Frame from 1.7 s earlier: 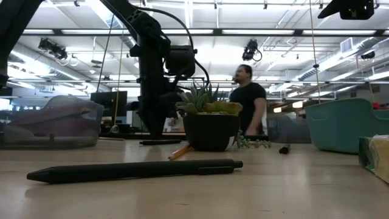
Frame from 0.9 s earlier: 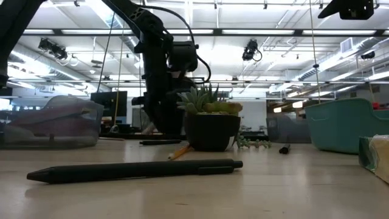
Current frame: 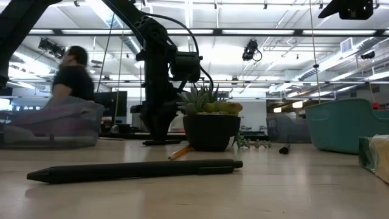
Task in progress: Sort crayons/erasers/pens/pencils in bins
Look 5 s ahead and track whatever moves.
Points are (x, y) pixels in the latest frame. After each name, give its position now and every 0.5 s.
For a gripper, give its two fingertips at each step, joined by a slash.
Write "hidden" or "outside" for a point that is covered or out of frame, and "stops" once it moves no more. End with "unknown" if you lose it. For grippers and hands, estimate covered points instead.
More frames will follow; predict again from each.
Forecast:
black pen: (162, 142) (157, 142) (158, 123) (181, 95) (195, 94) (191, 99) hidden hidden hidden hidden hidden
robot's left gripper: (158, 144)/(162, 145) (154, 149)/(155, 150) (136, 128)/(137, 129) (185, 86)/(186, 85) (196, 98)/(199, 96) (192, 100)/(198, 95) (207, 82)/(210, 76) (202, 94)/(202, 93) (204, 117)/(204, 117) (197, 120)/(197, 120) (194, 115)/(194, 116)
robot's right gripper: outside/(321, 17) outside/(322, 16) outside/(319, 18) outside/(315, 19) outside/(315, 20) (304, 2)/(312, 21) stops

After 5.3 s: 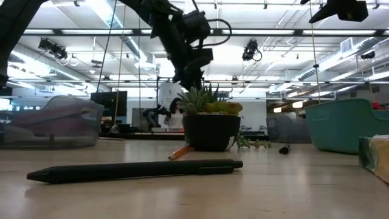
robot's left gripper: (203, 99)/(203, 99) (195, 65)/(195, 65) (172, 28)/(172, 27) (159, 19)/(160, 19) (156, 21)/(157, 21) (157, 20)/(157, 20) (157, 20)/(157, 20) (159, 19)/(159, 19) (161, 10)/(161, 9) outside outside
robot's right gripper: (302, 4)/(310, 22) (284, 41)/(292, 51) (241, 92)/(243, 93) (234, 118)/(234, 118) (228, 123)/(228, 123) (230, 121)/(231, 121) (227, 125)/(228, 125) (237, 98)/(237, 99) (260, 66)/(260, 66) (295, 85)/(281, 89) (287, 106)/(269, 108)

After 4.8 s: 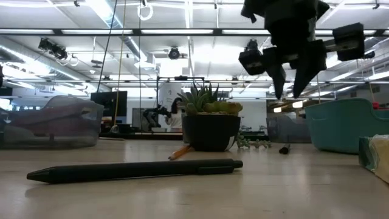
black pen: (285, 149) (285, 149) (285, 149) (286, 149) (280, 124) (275, 100) (258, 79) (211, 81) (207, 100) hidden hidden
robot's right gripper: (294, 98)/(278, 99) (305, 131)/(284, 133) (296, 139)/(277, 140) (297, 155)/(280, 155) (288, 156)/(283, 156) (299, 112)/(295, 112) (232, 62)/(231, 63) (202, 77)/(203, 79) (205, 87)/(206, 89) (205, 88)/(207, 89) (205, 88)/(210, 93)

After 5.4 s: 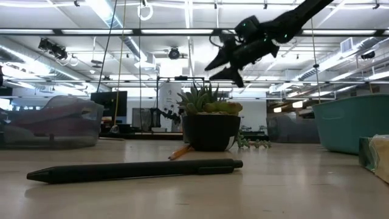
teal plastic bin: (354, 124) (354, 124) (354, 124) (354, 120) (351, 114) (351, 117) (352, 119) (353, 121) stops
robot's left gripper: outside outside outside outside outside outside outside outside outside outside (137, 10)/(151, 1)
robot's right gripper: (205, 69)/(209, 78) (261, 53)/(263, 66) (312, 76)/(302, 87) (342, 117)/(327, 121) (321, 106)/(311, 111) (309, 103)/(300, 109) (330, 108)/(316, 116) (336, 101)/(322, 112) (307, 71)/(296, 86) (293, 1)/(284, 25) outside

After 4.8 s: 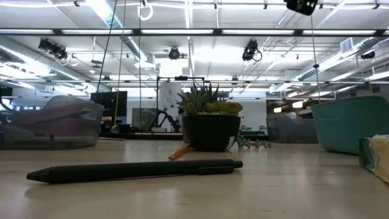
robot's left gripper: outside (150, 35)/(172, 24) (153, 14)/(173, 1) (178, 14)/outside outside outside outside outside outside stops
robot's right gripper: outside/(286, 1) outside outside/(305, 3) outside/(306, 11) outside/(339, 19) outside outside outside outside outside outside

